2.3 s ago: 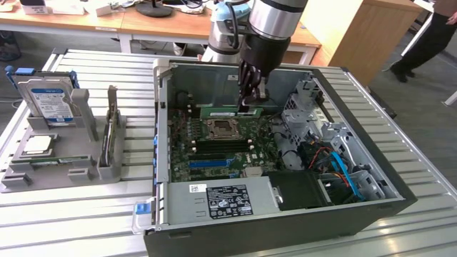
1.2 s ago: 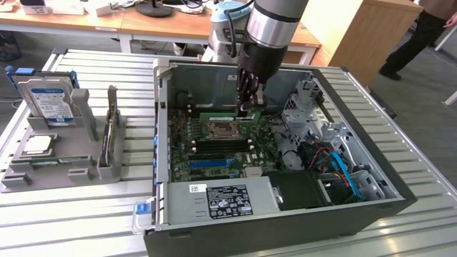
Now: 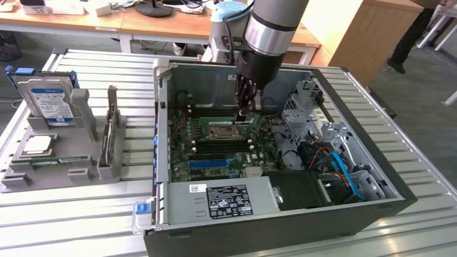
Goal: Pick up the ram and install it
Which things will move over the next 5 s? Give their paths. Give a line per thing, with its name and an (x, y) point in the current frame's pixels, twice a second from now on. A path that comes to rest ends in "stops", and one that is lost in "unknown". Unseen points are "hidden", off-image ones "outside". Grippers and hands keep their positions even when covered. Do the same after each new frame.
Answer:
green RAM stick: (229, 121) (228, 122) (228, 124) (228, 125) (228, 127) (227, 129) stops

